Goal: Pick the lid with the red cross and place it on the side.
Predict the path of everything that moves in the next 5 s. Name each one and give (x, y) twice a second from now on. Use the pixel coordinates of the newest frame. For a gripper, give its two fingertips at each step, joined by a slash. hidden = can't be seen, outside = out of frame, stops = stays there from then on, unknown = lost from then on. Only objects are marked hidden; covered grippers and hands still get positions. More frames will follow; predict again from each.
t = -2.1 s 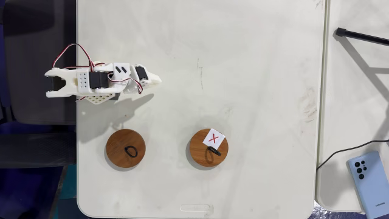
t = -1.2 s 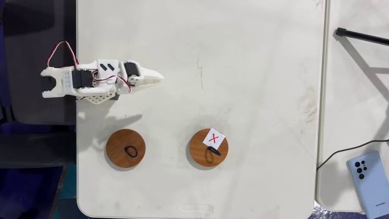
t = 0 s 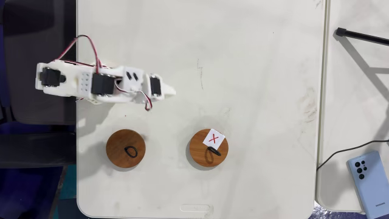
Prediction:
white robot gripper: (176, 94)/(175, 91) (178, 123)/(178, 121) (181, 153)/(182, 150) (183, 160)/(184, 158) (187, 156)/(188, 153) (191, 144)/(192, 141) (195, 137)/(196, 134) (200, 141)/(202, 138) (208, 147)/(210, 142) (215, 147)/(217, 139) (217, 147)/(219, 137)

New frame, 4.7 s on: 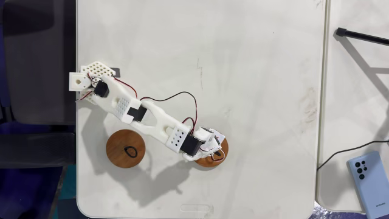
white robot gripper: (217, 147)/(219, 137) (217, 147)/(219, 137) (222, 147)/(224, 139) (222, 152)/(225, 145) (216, 157)/(219, 149) (213, 153)/(216, 144) (215, 148)/(218, 139) (216, 147)/(219, 138) (219, 147)/(222, 138) (221, 148)/(224, 139) (218, 151)/(221, 142)

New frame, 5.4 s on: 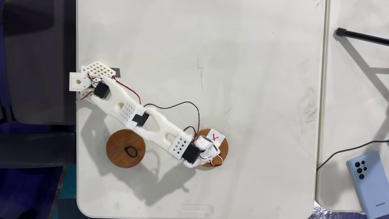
white robot gripper: (216, 153)/(219, 144) (214, 153)/(217, 144) (214, 151)/(218, 142) (215, 150)/(219, 142) (219, 150)/(221, 144) (223, 151)/(224, 148) (224, 151)/(225, 149) (223, 151)/(224, 149) (222, 151)/(223, 149) (223, 150)/(224, 148) (225, 148)/(226, 146)

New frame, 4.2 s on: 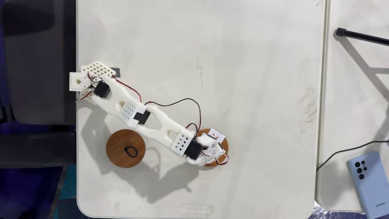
wooden lid with red cross: (208, 147) (211, 146) (213, 144) (212, 136) (207, 117) (198, 34) (176, 5) (179, 0) (188, 0) stops
white robot gripper: (222, 151)/(223, 149) (224, 149)/(225, 147) (226, 147)/(227, 145) (221, 139)/(223, 137) (208, 123)/(210, 120) (200, 35)/(200, 32) (179, 3)/(177, 1) outside outside outside outside

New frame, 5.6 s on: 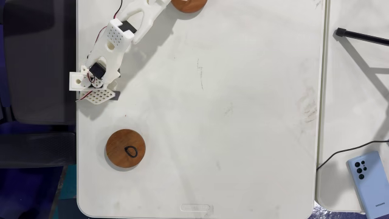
white robot gripper: outside outside outside outside (166, 1)/(164, 0) (159, 33)/(158, 31) (156, 74)/(155, 71) (159, 86)/(158, 84) stops

